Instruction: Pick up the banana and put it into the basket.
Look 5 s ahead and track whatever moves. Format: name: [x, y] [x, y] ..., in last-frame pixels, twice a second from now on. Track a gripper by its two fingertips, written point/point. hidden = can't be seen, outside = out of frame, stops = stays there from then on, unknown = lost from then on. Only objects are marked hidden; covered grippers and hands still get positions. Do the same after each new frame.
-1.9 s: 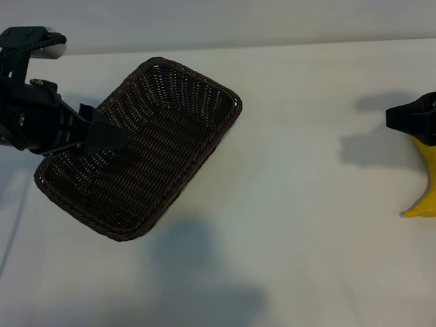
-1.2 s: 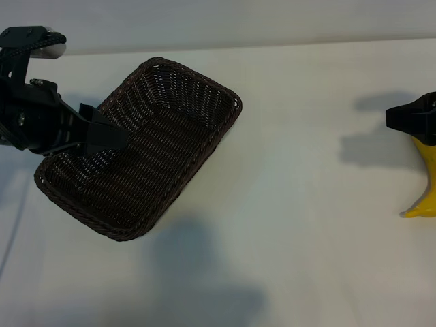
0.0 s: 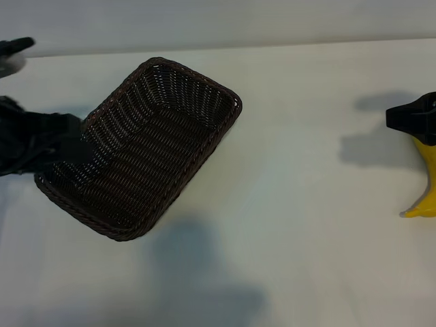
dark brown wicker basket: [139, 149] [139, 149] [139, 149] [139, 149] [139, 149] [139, 149] [139, 148] [140, 148] [142, 147] [157, 141] [176, 120]
robot's left gripper: [52, 162]/[87, 154] [24, 173]/[59, 150] [33, 203]/[66, 175] [40, 211]/[72, 184] [35, 212]/[67, 184] [42, 213]/[73, 186] [62, 231]/[88, 203] [70, 228]/[93, 203] [82, 215]/[89, 208] [86, 197]/[93, 190] [86, 151]/[94, 146]

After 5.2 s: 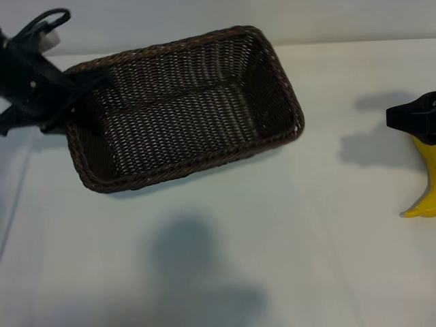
dark brown wicker basket: [184, 109] [195, 131] [226, 144] [234, 147] stops
robot's left gripper: [88, 133]/[97, 129] [108, 135]/[117, 133] [147, 141]/[155, 140] [155, 146]/[163, 145] [149, 147]/[169, 144] [145, 153]/[170, 149] [121, 139]/[148, 138] [105, 82]/[134, 81] [28, 66]/[62, 69] outside/[22, 43] outside

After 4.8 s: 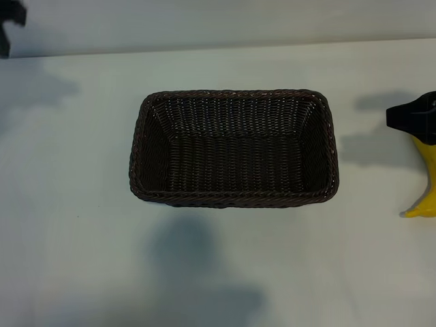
yellow banana: [431, 169] [431, 169] [431, 169] [431, 169] [431, 169] [431, 169] [431, 169] [431, 169] [431, 169] [432, 165] [433, 150]
robot's left gripper: outside/[1, 45] outside outside outside outside stops
robot's right gripper: [393, 118]/[423, 113] [393, 118]/[423, 113] [393, 118]/[423, 113] [395, 115]/[425, 110] [399, 109]/[429, 105] [404, 71]/[435, 69] outside outside [426, 154]/outside [422, 158]/outside [423, 163]/outside

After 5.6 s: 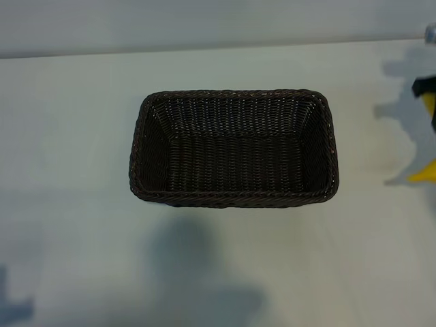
yellow banana: [435, 134] [376, 130] [316, 126] [279, 129] [249, 121] [241, 141] [238, 140] [228, 140] [217, 139] stops
robot's right gripper: outside [402, 100]/[428, 97] [302, 125]/[324, 114] [267, 133]/[268, 108] [242, 123]/[236, 97] [236, 147]/[232, 124] [234, 148]/[232, 123] [242, 157]/[238, 126] [251, 119]/[250, 84] [291, 74]/[316, 52] [395, 49]/[431, 46]

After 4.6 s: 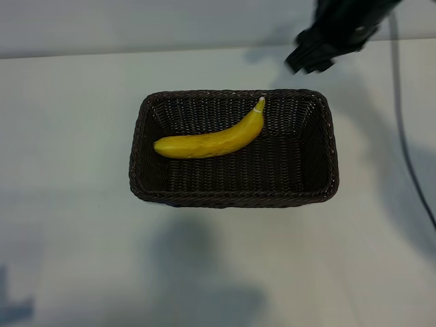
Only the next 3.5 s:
robot's right gripper: [303, 68]/[329, 48] [407, 49]/outside outside outside outside outside outside outside

